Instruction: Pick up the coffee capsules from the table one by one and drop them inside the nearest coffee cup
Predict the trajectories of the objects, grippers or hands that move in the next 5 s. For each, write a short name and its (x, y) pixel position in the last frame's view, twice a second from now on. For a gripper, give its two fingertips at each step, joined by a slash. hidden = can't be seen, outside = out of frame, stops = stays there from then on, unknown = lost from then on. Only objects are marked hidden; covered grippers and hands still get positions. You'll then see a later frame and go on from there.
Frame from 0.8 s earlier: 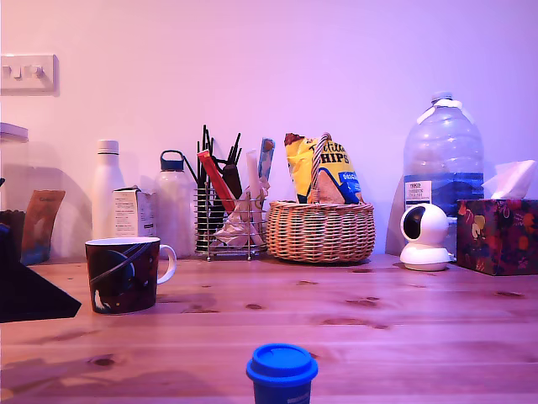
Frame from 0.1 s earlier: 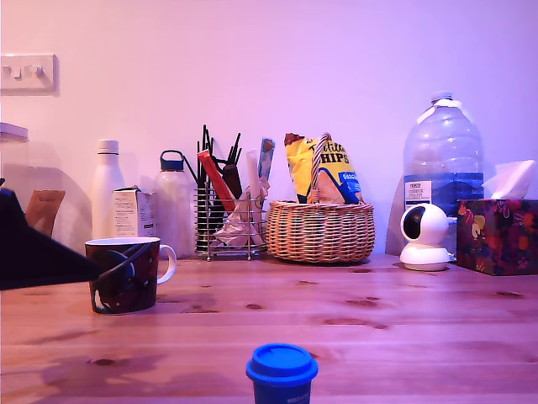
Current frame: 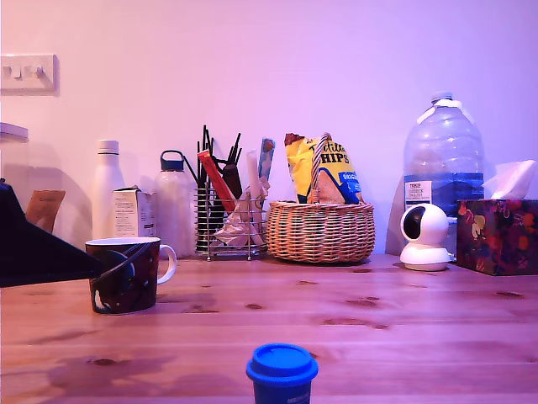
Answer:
gripper: (84, 261)/(99, 268) (127, 263)/(133, 272) (145, 301)/(147, 316) (164, 314)/(155, 349) (213, 330)/(208, 367) (229, 361)/outside (233, 389)/outside (248, 378)/outside (287, 398)/outside outside outside

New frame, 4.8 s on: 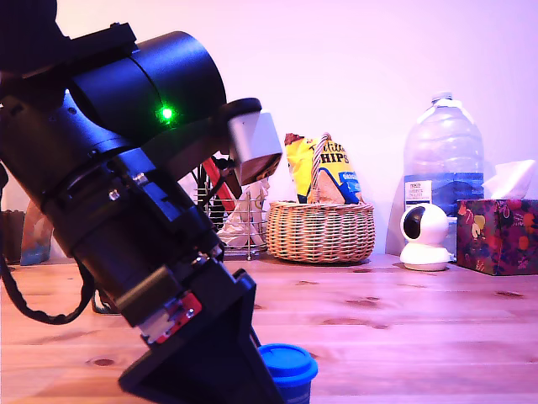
blue coffee capsule: (282, 388) (291, 382) (300, 315) (243, 234) (134, 206) (96, 187) (110, 172) (120, 179) (122, 211) (119, 225) hidden
gripper: outside outside (307, 321)/(318, 332) (222, 245)/(233, 247) (120, 210)/(133, 213) (65, 197)/(81, 200) (89, 193)/(105, 193) (117, 193)/(132, 192) (115, 230)/(130, 229) (112, 239)/(128, 238) (105, 237)/(134, 236)

